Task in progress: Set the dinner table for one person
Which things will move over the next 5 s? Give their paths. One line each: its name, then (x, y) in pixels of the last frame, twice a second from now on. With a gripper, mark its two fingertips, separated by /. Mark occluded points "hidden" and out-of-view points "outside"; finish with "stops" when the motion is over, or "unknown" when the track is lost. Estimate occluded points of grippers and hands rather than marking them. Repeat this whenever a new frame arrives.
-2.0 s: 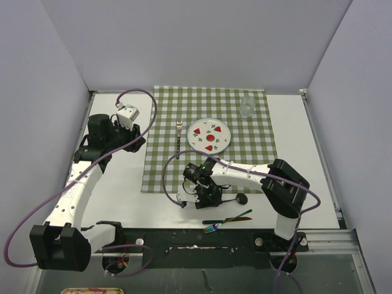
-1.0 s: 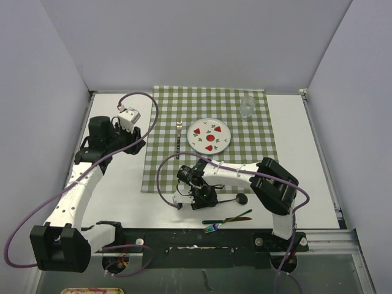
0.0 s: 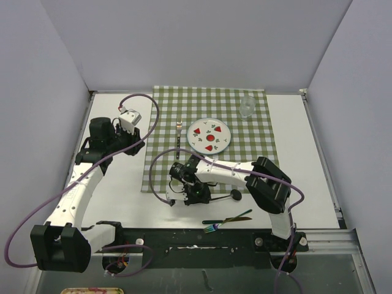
black spoon: (222, 197) (217, 196) (230, 166) (242, 137) (243, 129) (242, 122) (241, 120) (242, 119) (244, 118) stops
robot's left gripper: (141, 141)/(144, 143) (142, 140)/(144, 142) (142, 138)/(144, 139) (138, 133)/(141, 135) (139, 132)/(142, 133) (141, 133)/(144, 134) (143, 133)/(145, 134) (145, 134)/(147, 135) (148, 136)/(150, 137) (152, 136)/(154, 137) (156, 137)/(158, 138)
robot's right gripper: (207, 203)/(207, 202) (205, 200)/(205, 199) (210, 176)/(210, 175) (229, 132)/(230, 132) (240, 112)/(241, 112) (246, 111)/(247, 111) (242, 110)/(242, 110) (241, 111)/(242, 111) (244, 106)/(245, 106) stops

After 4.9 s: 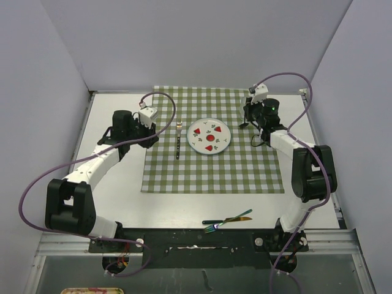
black spoon: (245, 117) (246, 119) (246, 119) (249, 103) (247, 108) (247, 117) (245, 118) (244, 119) (244, 122) (248, 127) (246, 127)
robot's left gripper: (156, 137)/(158, 138) (159, 136)/(161, 137) (176, 137)/(178, 139) (208, 143)/(209, 145) (221, 134)/(222, 135) (238, 124)/(239, 126) (239, 129)/(240, 131) (243, 122)/(244, 123) (246, 124)/(247, 126) (248, 126)/(250, 129) (247, 127)/(250, 132)
robot's right gripper: (245, 108)/(245, 108) (245, 112)/(246, 112) (246, 112)/(247, 112) (254, 97)/(254, 97) (254, 99)/(254, 99) (252, 109)/(252, 109) (250, 109)/(250, 109) (248, 109)/(248, 109) (247, 110)/(247, 110) stops

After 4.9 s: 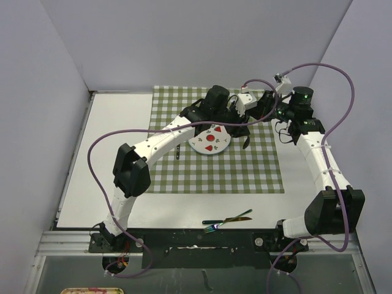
black spoon: (247, 127) (243, 126) (240, 125) (237, 122) (234, 124) hidden hidden hidden hidden (219, 137) (228, 122)
robot's left gripper: (247, 127)/(250, 132) (246, 126)/(250, 133) (244, 124)/(247, 128) (242, 122)/(242, 122) (242, 125)/(242, 125) (236, 134)/(236, 134) (233, 134)/(233, 134) (225, 134)/(225, 134) (214, 147)/(214, 147) (223, 138)/(223, 138) (233, 117)/(233, 117)
robot's right gripper: (244, 111)/(245, 111) (243, 111)/(244, 111) (242, 113)/(243, 113) (242, 113)/(243, 113) (242, 117)/(243, 117) (243, 115)/(245, 115) (245, 115)/(247, 114) (253, 110)/(256, 110) (260, 118)/(262, 118) (256, 128)/(257, 130) (255, 133)/(255, 135)

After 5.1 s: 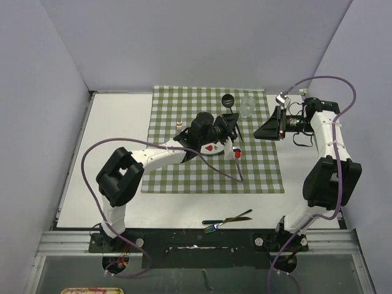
black spoon: (232, 116) (241, 118) (242, 122) (243, 125) (245, 122) (242, 123) (240, 124) (240, 122) (240, 121) stops
robot's left gripper: (238, 115)/(238, 115) (247, 116)/(247, 117) (247, 120)/(247, 121) (248, 125)/(248, 125) (250, 120)/(250, 120) (243, 127)/(243, 127) (245, 122)/(244, 123) (244, 121)/(244, 121) (244, 120)/(244, 120) (247, 117)/(247, 118) (247, 117)/(247, 118)
robot's right gripper: (254, 134)/(255, 136) (253, 136)/(254, 138) (253, 135)/(253, 137) (249, 138)/(249, 140) (249, 139)/(249, 141) (249, 139)/(249, 141) (249, 140)/(250, 142) stops

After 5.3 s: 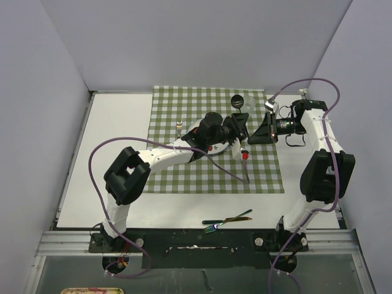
black spoon: (241, 117) (240, 117) (243, 117) (250, 120) (260, 122) (259, 129) (249, 138) (243, 138) (242, 136) stops
robot's left gripper: (248, 115)/(247, 116) (251, 108)/(244, 118) (248, 110)/(240, 121) (215, 93)/(212, 110) (172, 86)/(180, 105) (148, 100)/(162, 115) (141, 101)/(156, 113) (143, 103)/(157, 115) (146, 105)/(161, 116) (149, 105)/(163, 117) (149, 107)/(162, 119)
robot's right gripper: (248, 142)/(248, 142) (247, 142)/(247, 142) (250, 140)/(250, 140) (256, 144)/(256, 144) (263, 146)/(263, 146) (260, 150)/(260, 151) (251, 159)/(251, 159) (246, 159)/(246, 159) (245, 155)/(245, 155) (245, 155)/(245, 155) (243, 149)/(244, 149)

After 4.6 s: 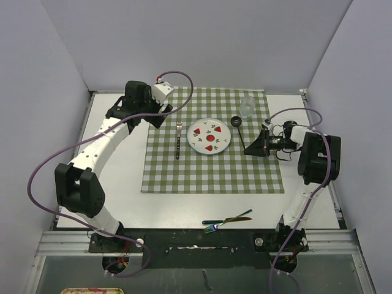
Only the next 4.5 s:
robot's left gripper: (149, 105)/(163, 117) (149, 107)/(162, 119) (149, 109)/(162, 121) (151, 111)/(163, 123) (152, 112)/(164, 124) (152, 113)/(165, 125) (154, 115)/(166, 126) stops

